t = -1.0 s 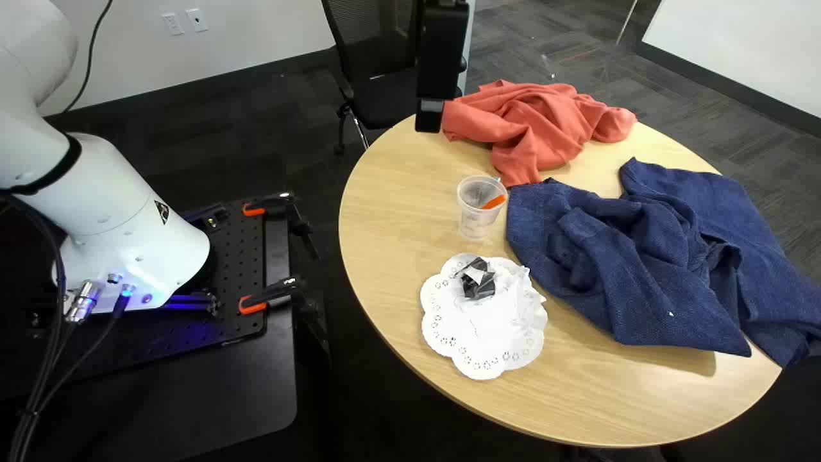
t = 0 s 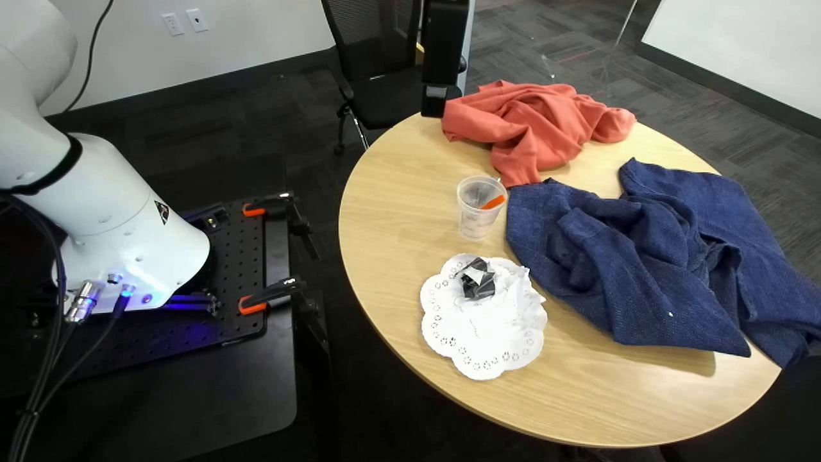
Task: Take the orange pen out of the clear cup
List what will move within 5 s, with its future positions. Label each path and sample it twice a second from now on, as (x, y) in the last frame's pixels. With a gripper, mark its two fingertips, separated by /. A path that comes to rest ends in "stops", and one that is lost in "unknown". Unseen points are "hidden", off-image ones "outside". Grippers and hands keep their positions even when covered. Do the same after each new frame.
gripper: (437, 114)/(437, 69) (452, 106)/(460, 68) (453, 117)/(465, 84) (454, 119)/(465, 86) (466, 142)/(478, 110) (464, 168)/(479, 137) (467, 182)/(479, 155) (477, 192)/(487, 169) (484, 198)/(491, 183) (485, 202)/(490, 189) (488, 212)/(493, 199)

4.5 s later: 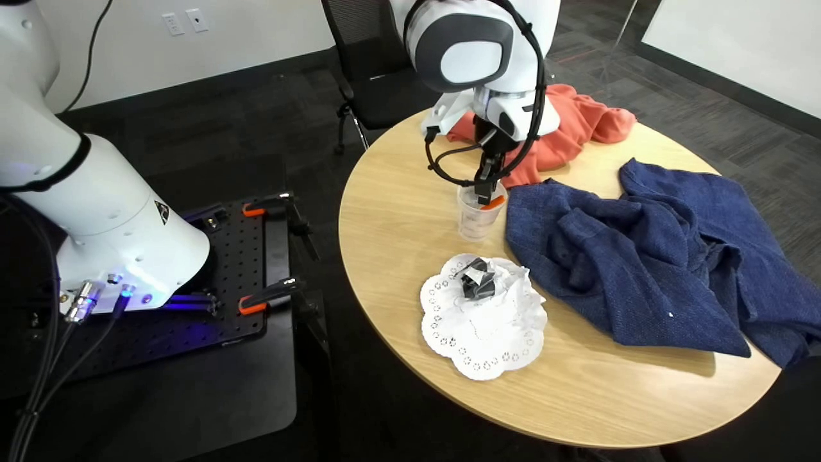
orange pen: (482, 212) (483, 213) (484, 214) (491, 202) (492, 165) (463, 140) (428, 117) (431, 131) (430, 137) (428, 143) (424, 154)
gripper: (485, 203)/(490, 189) (488, 212)/(493, 199) (490, 211)/(492, 206) (498, 199)/(500, 194) (501, 163)/(503, 158) (466, 113)/(468, 108) (435, 112)/(436, 107) (438, 130)/(439, 125) (438, 135)/(438, 130) (435, 143)/(435, 138) (434, 154)/(433, 149)

